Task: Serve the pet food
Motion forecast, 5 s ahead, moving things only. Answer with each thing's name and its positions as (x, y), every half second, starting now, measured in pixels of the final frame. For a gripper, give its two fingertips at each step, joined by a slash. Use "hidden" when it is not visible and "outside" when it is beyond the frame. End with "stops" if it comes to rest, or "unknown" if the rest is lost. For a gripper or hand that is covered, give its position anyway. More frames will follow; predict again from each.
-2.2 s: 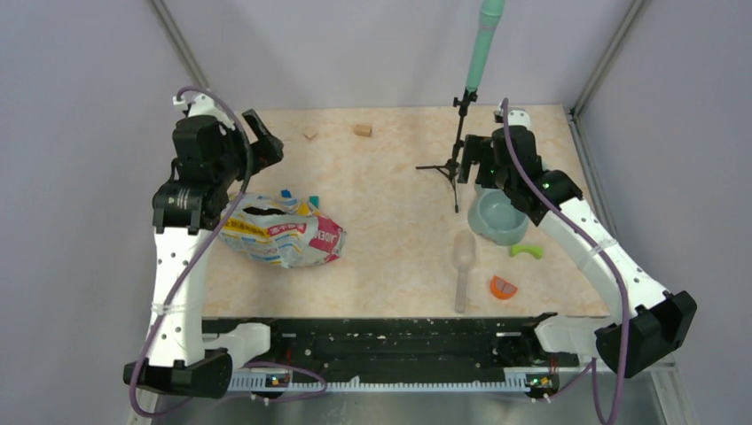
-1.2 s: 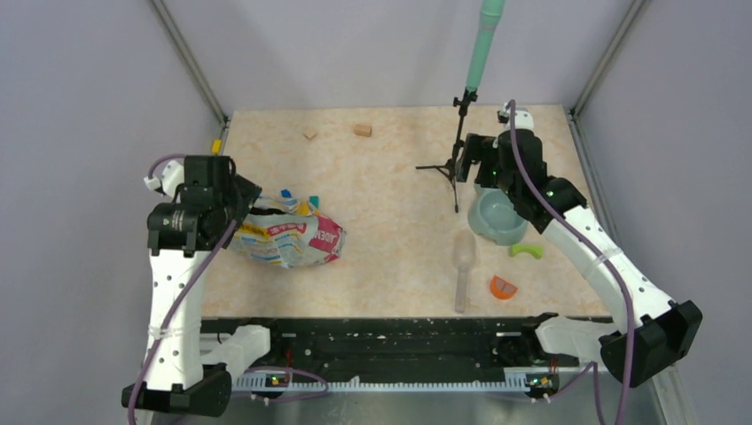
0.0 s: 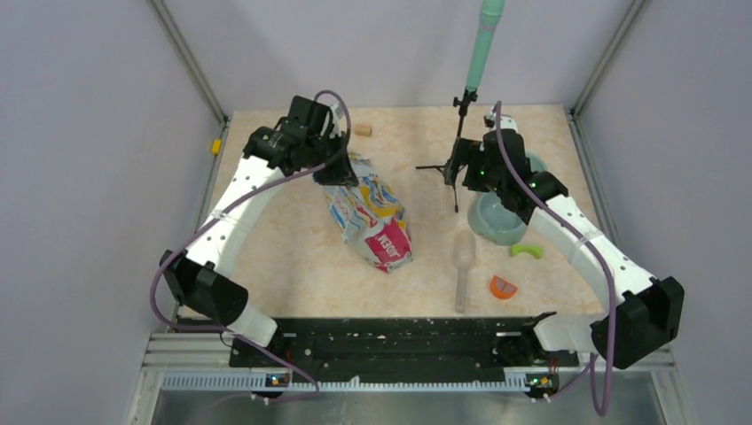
robot's left gripper: (356, 182)/(356, 182) (360, 165)/(387, 164) (336, 160)/(363, 154) (321, 176)/(346, 167) (326, 180)/(348, 170) (327, 182)/(349, 171) (327, 182)/(349, 171) (327, 183)/(349, 172) (327, 185)/(349, 174) (326, 185)/(348, 174) (332, 187)/(355, 177)
robot's right gripper: (445, 172)/(478, 176) (425, 168)/(458, 171) (399, 165)/(431, 167) (363, 184)/(396, 180) (366, 185)/(398, 181) (360, 182)/(393, 177) (362, 185)/(394, 180) (364, 183)/(397, 178) (357, 186)/(389, 180) (364, 185)/(398, 181) (368, 184)/(395, 181)

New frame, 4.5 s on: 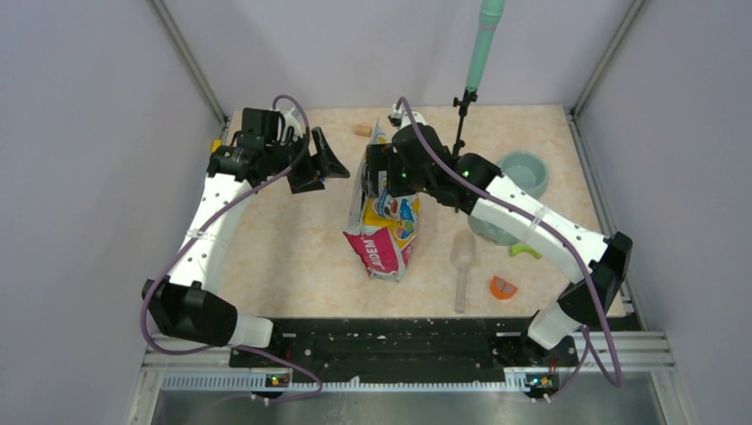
colorful pet food bag: (383, 209) (383, 209) (385, 208) (386, 207) (387, 207) (391, 206) (392, 205) (391, 205) (390, 205) (374, 191) (340, 183)
robot's left gripper: (326, 185)/(348, 174) (331, 187)/(354, 176) (341, 187)/(365, 179) (351, 173)/(375, 166) (377, 170)/(377, 170) (366, 172)/(366, 172) (352, 152)/(366, 149) (351, 166)/(386, 166) (360, 167)/(360, 167) (334, 155)/(334, 155) (323, 132)/(323, 132)
robot's right gripper: (364, 185)/(397, 181) (368, 184)/(395, 181) (373, 188)/(385, 186) (378, 188)/(379, 188) (386, 187)/(387, 187) (404, 185)/(405, 184) (415, 183)/(416, 183) (404, 178)/(432, 175) (393, 178)/(425, 175) (391, 157)/(392, 157) (366, 171)/(367, 171)

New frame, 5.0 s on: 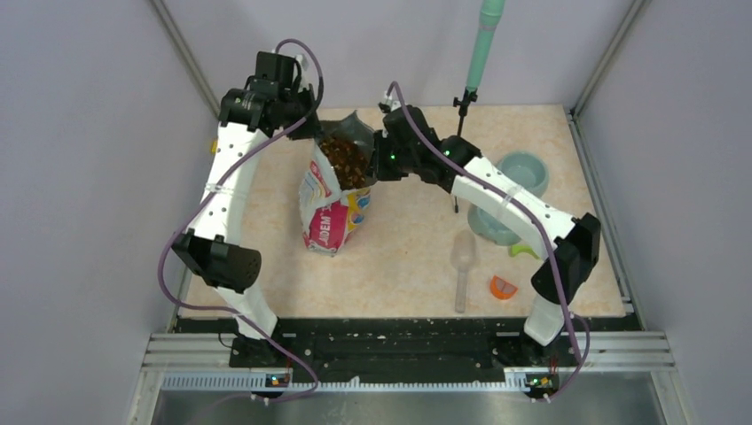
colorful pet food bag: (340, 183) (342, 191) (342, 192) (339, 194) (334, 197) (330, 196) (323, 191) stops
clear plastic scoop: (463, 267) (463, 267) (463, 267) (463, 267) (463, 267) (463, 267) (463, 267) (463, 267) (463, 267) (460, 264) (437, 246)
robot's left gripper: (324, 133)/(324, 133) (332, 145)/(365, 148) (316, 152)/(345, 157) (318, 154)/(348, 158) (317, 153)/(348, 158) (310, 150)/(341, 155) (298, 141)/(331, 145) (302, 133)/(335, 136) (339, 117)/(367, 117) (362, 132)/(388, 131) (340, 134)/(366, 128)
robot's right gripper: (366, 173)/(367, 173) (377, 186)/(378, 186) (377, 186)/(379, 186) (368, 187)/(389, 185) (360, 170)/(392, 167) (404, 157)/(439, 157) (436, 216)/(472, 217) (443, 220)/(479, 222) (456, 273)/(487, 277) (452, 288)/(473, 290) (430, 265)/(436, 265)

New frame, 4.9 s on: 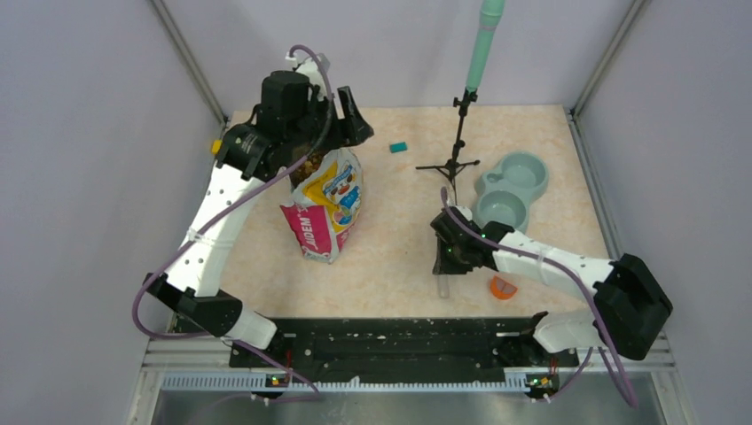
clear plastic scoop: (443, 251) (396, 206) (392, 185) (393, 176) (399, 171) (407, 166) stops
robot's left gripper: (344, 135)/(371, 130) (346, 139)/(365, 129) (356, 123)/(365, 113) (374, 137)/(378, 127) (376, 136)/(378, 129) (377, 143)/(380, 130) (400, 151)/(401, 145) (405, 146)/(405, 146) (399, 155)/(399, 155) (402, 164)/(402, 164) (401, 164)/(401, 164)
robot's right gripper: (439, 271)/(444, 271) (392, 233)/(396, 232) (393, 208)/(395, 207) (392, 205)/(393, 204) (396, 204)/(397, 204) (405, 196)/(403, 196) (402, 196)/(399, 196) (399, 191)/(394, 193) (425, 191)/(450, 189) (409, 213)/(440, 199) (426, 207)/(433, 203)

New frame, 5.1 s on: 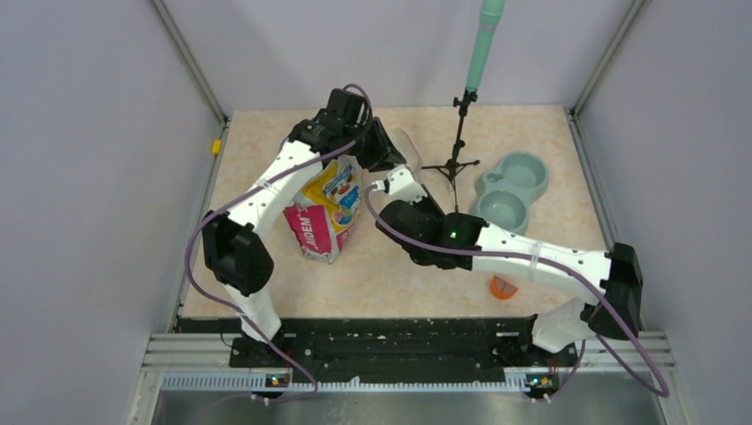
clear plastic scoop: (410, 164) (429, 191) (422, 214) (413, 219) (408, 217) (408, 215) (410, 214) (410, 214) (408, 214) (401, 208) (400, 203)
robot's left gripper: (399, 166)/(405, 161) (387, 156)/(410, 146) (339, 120)/(362, 113) (320, 128)/(343, 120) (298, 122)/(322, 113) (299, 120)/(323, 112) (307, 126)/(331, 118) (311, 154)/(336, 145) (299, 153)/(327, 146) (302, 144)/(330, 137) (280, 101)/(312, 89)
robot's right gripper: (426, 207)/(434, 202) (441, 222)/(450, 220) (434, 249)/(441, 247) (422, 249)/(429, 246) (408, 249)/(436, 237) (407, 228)/(436, 217) (417, 251)/(446, 233) (414, 253)/(443, 239) (405, 244)/(430, 233) (414, 238)/(421, 235) (408, 215)/(416, 212)

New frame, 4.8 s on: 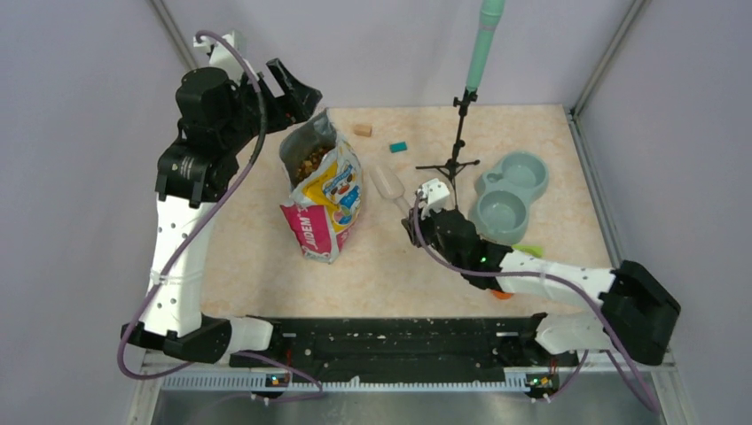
clear plastic scoop: (394, 194) (411, 214) (420, 211) (426, 211) (432, 228) (426, 220) (424, 221) (423, 221) (417, 193) (415, 180) (418, 177)
robot's left gripper: (287, 103)/(318, 93) (273, 113)/(305, 99) (267, 130)/(299, 116) (258, 141)/(291, 127) (262, 142)/(293, 128) (263, 142)/(293, 126) (262, 140)/(292, 124) (264, 139)/(293, 123) (249, 134)/(281, 116) (258, 145)/(290, 132) (268, 157)/(296, 148)
robot's right gripper: (405, 219)/(413, 215) (424, 235)/(432, 231) (431, 231)/(440, 227) (433, 228)/(441, 224) (437, 242)/(444, 239) (429, 243)/(437, 241) (423, 245)/(437, 240) (426, 239)/(432, 236) (422, 204)/(430, 201) (421, 203)/(429, 199) (426, 197)/(435, 193)

